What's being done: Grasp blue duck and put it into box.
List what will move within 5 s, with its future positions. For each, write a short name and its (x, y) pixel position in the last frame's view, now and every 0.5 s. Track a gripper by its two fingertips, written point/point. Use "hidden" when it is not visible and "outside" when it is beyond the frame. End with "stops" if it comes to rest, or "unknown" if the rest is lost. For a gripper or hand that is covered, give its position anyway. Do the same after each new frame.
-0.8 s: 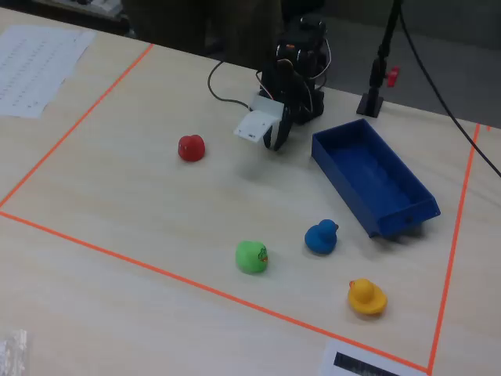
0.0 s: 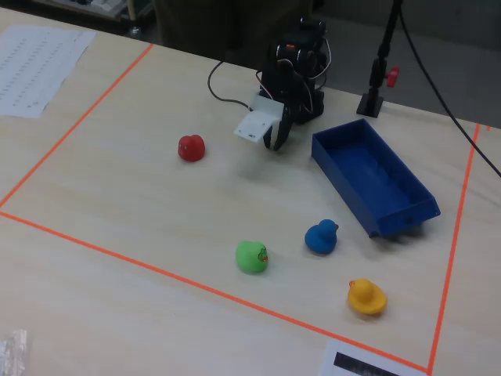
blue rubber duck: (322, 237) (322, 237) (322, 237) (322, 237) (322, 237) (322, 237) (322, 237) (322, 237) (322, 237) (314, 230) (324, 212)
black robot gripper: (268, 148)/(276, 150) (268, 148)/(276, 150) (268, 148)/(276, 150) (268, 148)/(276, 150) (268, 148)/(276, 150) (261, 142)/(280, 149) (281, 170)/(310, 176) (308, 206)/(346, 210) (315, 226)/(352, 230) (310, 223)/(331, 226) (317, 205)/(333, 208)

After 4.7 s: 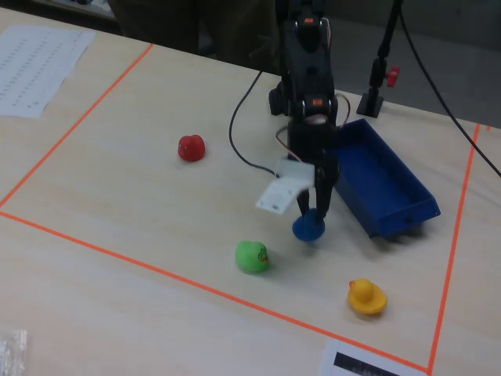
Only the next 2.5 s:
blue rubber duck: (309, 226) (335, 203) (360, 181) (371, 172) stops
black robot gripper: (306, 218)/(319, 220) (325, 196)/(343, 199) (343, 175)/(366, 178) (301, 164)/(321, 167) (262, 157)/(269, 158) (267, 151)/(272, 152)

